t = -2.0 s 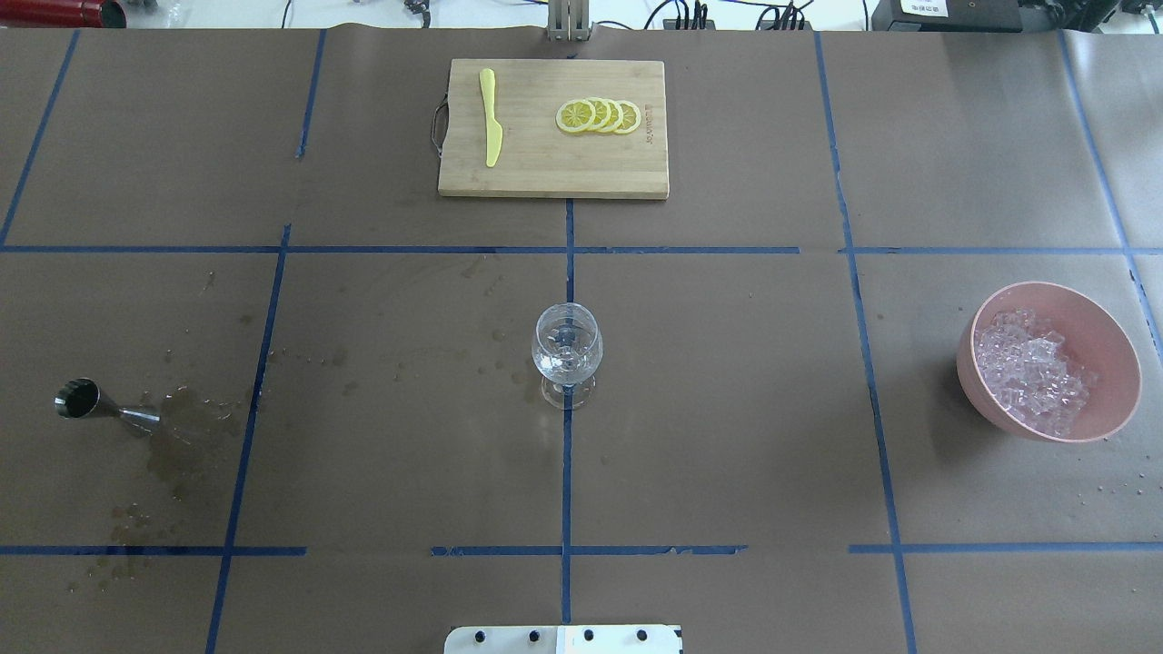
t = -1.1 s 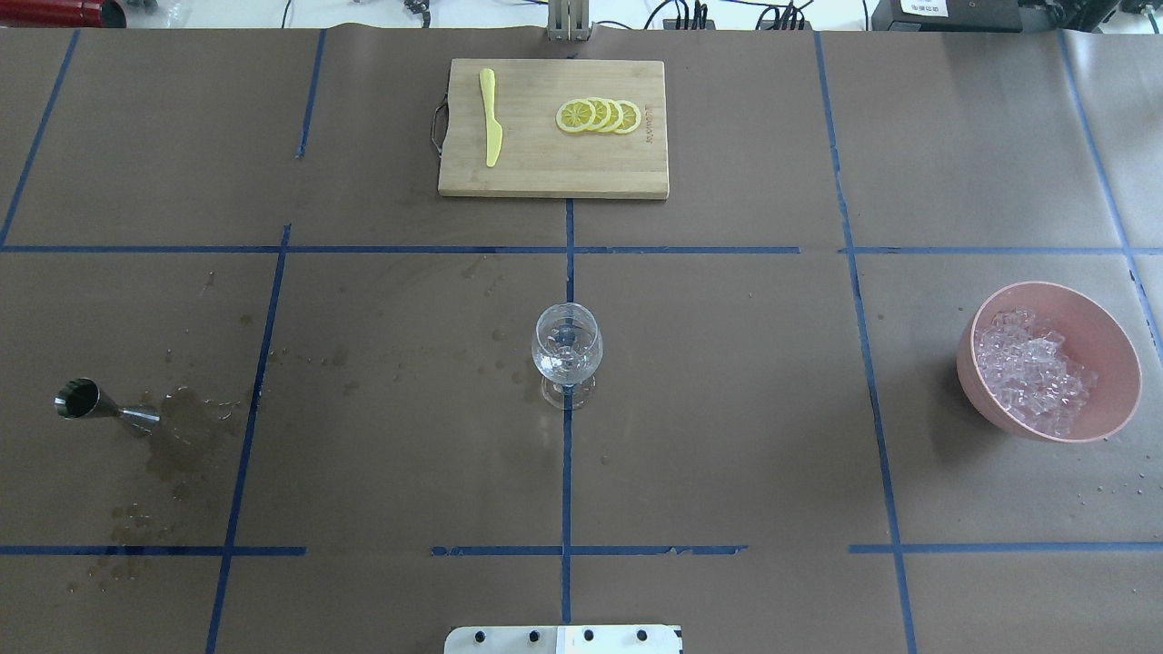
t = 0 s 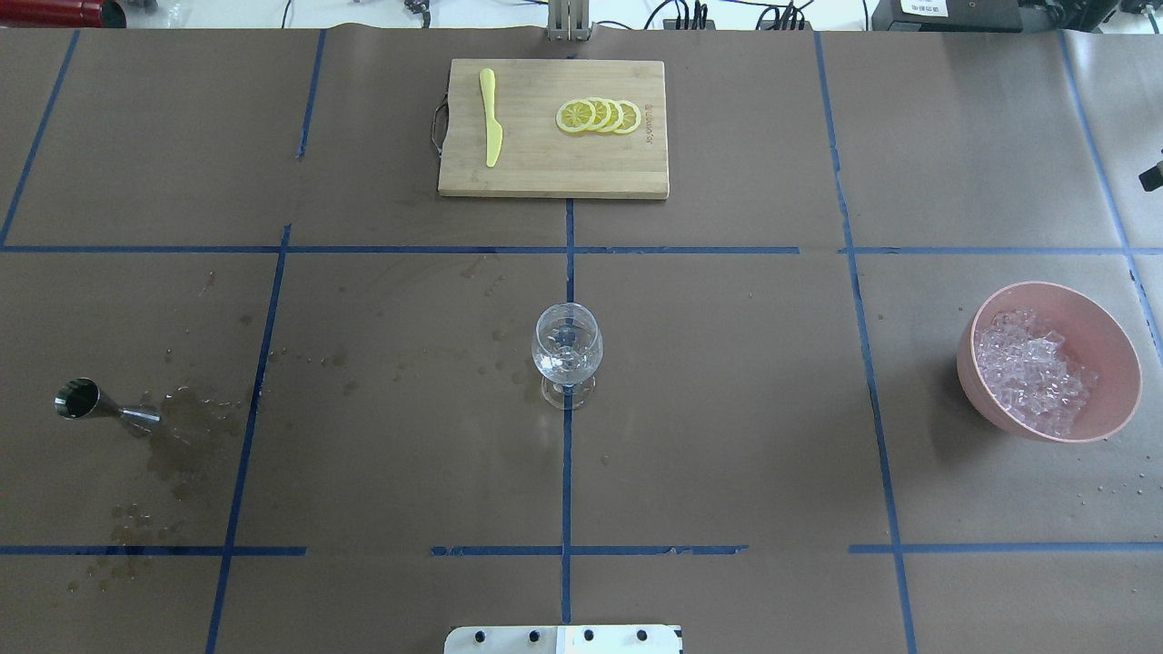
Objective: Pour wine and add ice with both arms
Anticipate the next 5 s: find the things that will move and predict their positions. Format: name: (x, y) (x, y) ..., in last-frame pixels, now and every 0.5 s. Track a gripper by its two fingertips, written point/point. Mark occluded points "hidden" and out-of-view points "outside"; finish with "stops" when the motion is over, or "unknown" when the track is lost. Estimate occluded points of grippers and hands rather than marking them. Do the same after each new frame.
robot's left gripper: outside outside outside/(19, 433) (25, 432)/(67, 470) (79, 452)/(132, 473) (69, 437)/(128, 453) (39, 409)/(102, 422) (44, 404)/(112, 418) (61, 407)/(128, 421) (75, 406)/(138, 419) (92, 403)/(140, 413)
robot's right gripper: (1148, 184)/outside (1130, 172)/outside (1120, 174)/outside stops

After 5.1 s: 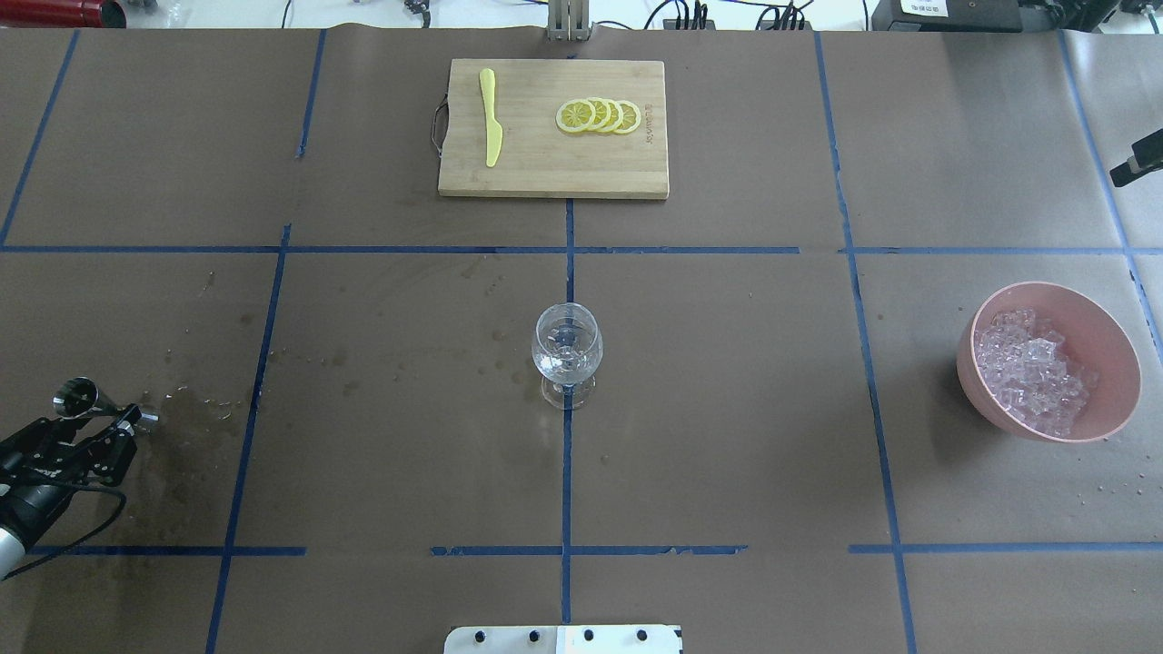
steel jigger: (105, 405) (105, 404) (105, 402) (143, 398) (231, 389) (294, 379) (367, 343) (438, 324) (481, 312) (499, 312) (516, 318)
robot's left gripper: (97, 402)/(137, 410) (95, 397)/(134, 404) (110, 395)/(135, 399) (136, 389)/(153, 394) (246, 385)/(261, 391) (314, 381)/(329, 387) (387, 340)/(402, 348) (462, 339)/(477, 349) (476, 328)/(492, 339) (499, 331)/(514, 343) (502, 345)/(516, 358)
robot's right gripper: (1117, 180)/outside (1119, 183)/outside (1119, 184)/outside (1118, 179)/outside (1065, 188)/(1126, 186) (927, 223)/(987, 226) (906, 239)/(964, 243) (912, 239)/(971, 243) (917, 240)/(976, 244) (921, 243)/(981, 248) (925, 247)/(984, 252)

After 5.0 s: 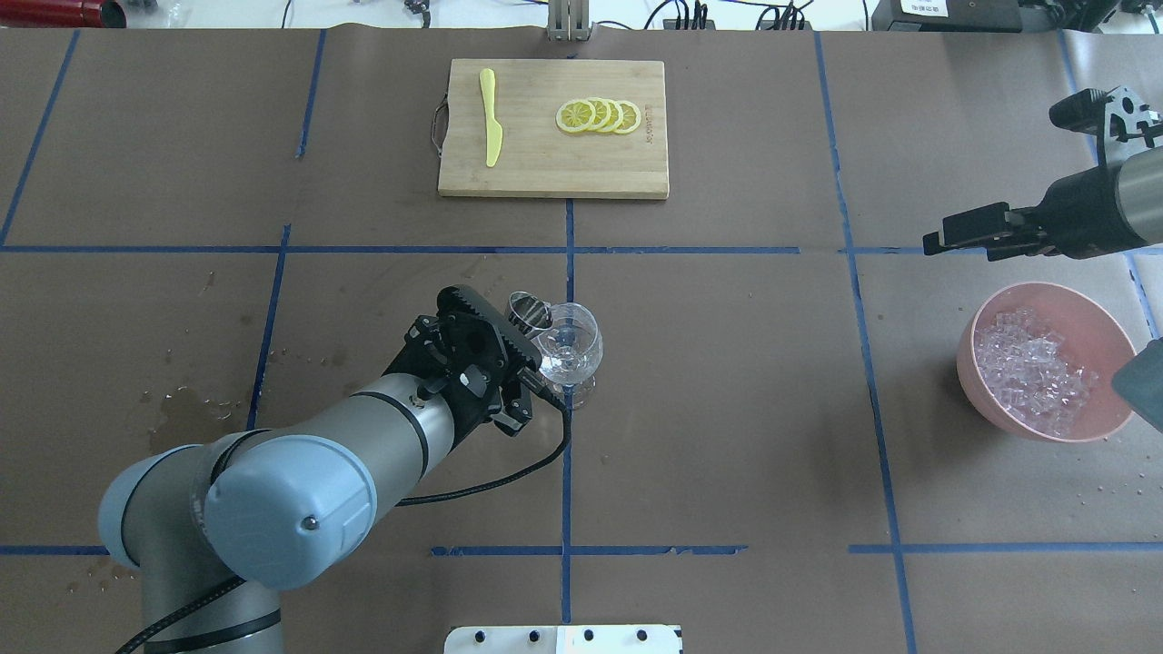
steel jigger: (516, 318) (526, 318) (533, 322) (534, 323) hidden hidden hidden (420, 287) (313, 302) (199, 311) (150, 329)
robot's left gripper: (502, 345)/(516, 358) (505, 343)/(517, 358) (504, 341)/(514, 357) (498, 341)/(507, 358) (499, 342)/(507, 359) (496, 335)/(504, 353) (464, 303)/(477, 319) (417, 310)/(433, 320) (308, 315)/(324, 321) (196, 308)/(211, 311) (156, 329)/(171, 331)
robot's right gripper: (925, 247)/(984, 252) (927, 249)/(987, 254) (929, 251)/(989, 256) (930, 252)/(990, 257) (933, 254)/(993, 260) (937, 258)/(997, 263) (965, 269)/(1027, 275) (998, 292)/(1062, 300) (1005, 295)/(1069, 303) (1007, 292)/(1071, 300) (1011, 287)/(1075, 296)

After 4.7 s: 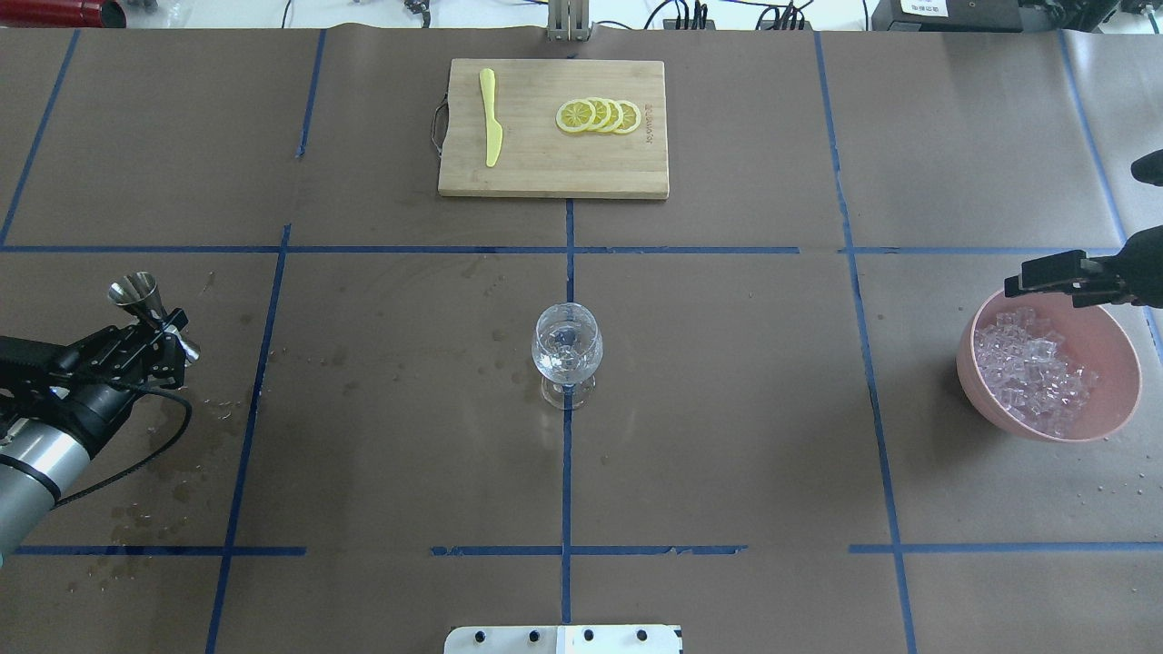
steel jigger: (151, 314) (150, 340) (149, 365) (151, 367) (151, 367) (155, 371) (159, 374) stops
robot's left gripper: (171, 314)/(187, 316) (158, 344)/(174, 347) (166, 362)/(181, 365) (168, 365)/(183, 368) (168, 364)/(183, 367) (166, 365)/(184, 368) (165, 366)/(187, 370) (156, 366)/(195, 374) (146, 375)/(210, 390) (144, 395)/(206, 417) (130, 422)/(190, 452)

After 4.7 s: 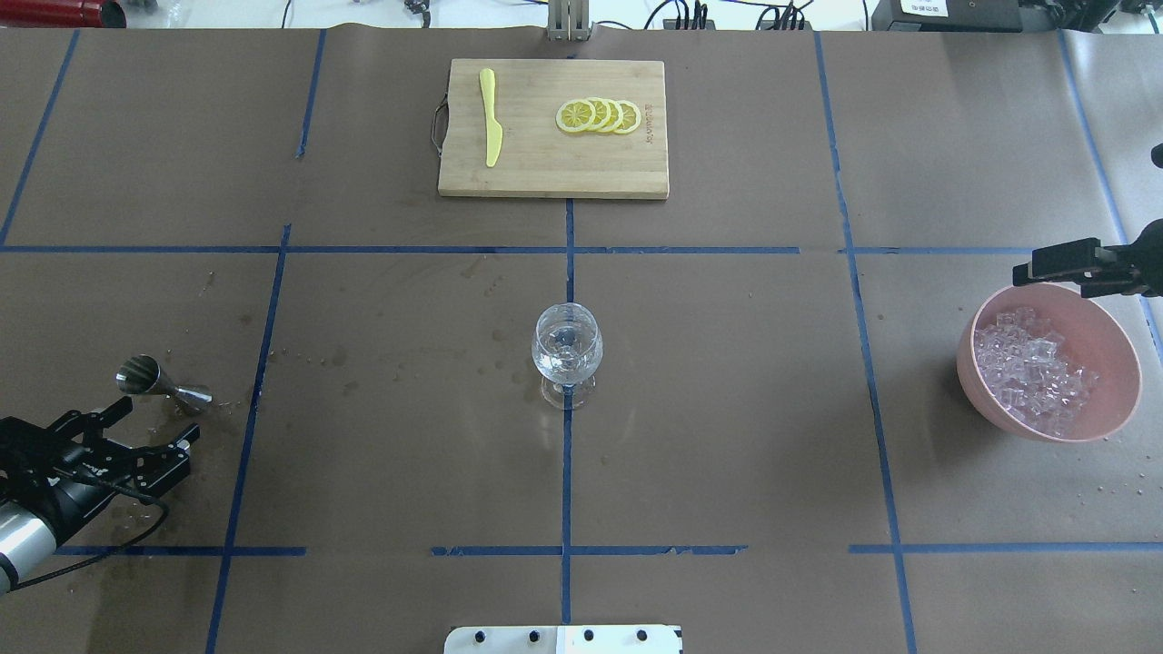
clear ice cube: (1019, 351) (1019, 351) (1019, 351) (1019, 351) (1019, 351) (1019, 351) (1019, 351) (1035, 341) (1057, 327) (984, 233) (755, 236)
robot's left gripper: (135, 404)/(197, 430) (120, 433)/(180, 465) (84, 435)/(142, 474) (4, 389)/(67, 431) outside/(14, 406) outside/(13, 398) stops
robot's right gripper: (1016, 278)/(1081, 288) (1018, 279)/(1083, 290) (1019, 280)/(1084, 290) (1020, 281)/(1085, 291) (1041, 299)/(1108, 310) (1032, 324)/(1098, 337) (1011, 343)/(1077, 354) (1022, 353)/(1058, 359) (1045, 337)/(1062, 341) (970, 222)/(985, 233) (725, 206)/(740, 221)

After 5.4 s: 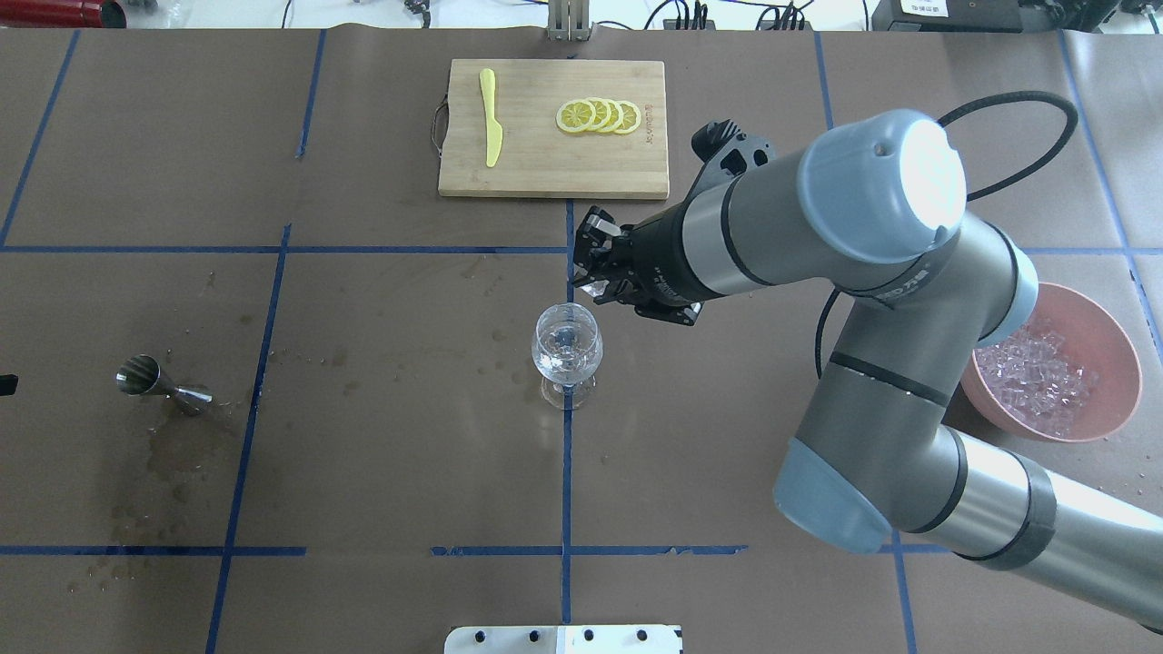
clear ice cube: (587, 287) (569, 319) (567, 342) stops
robot's left gripper: outside/(14, 383) outside/(15, 382) outside/(14, 383) outside/(11, 385) outside outside outside outside outside outside outside
robot's right gripper: (584, 279)/(601, 292) (558, 309)/(575, 322) (552, 308)/(577, 325) (554, 273)/(619, 321) (767, 175)/(835, 223) (1041, 142)/(1112, 164) outside outside stops

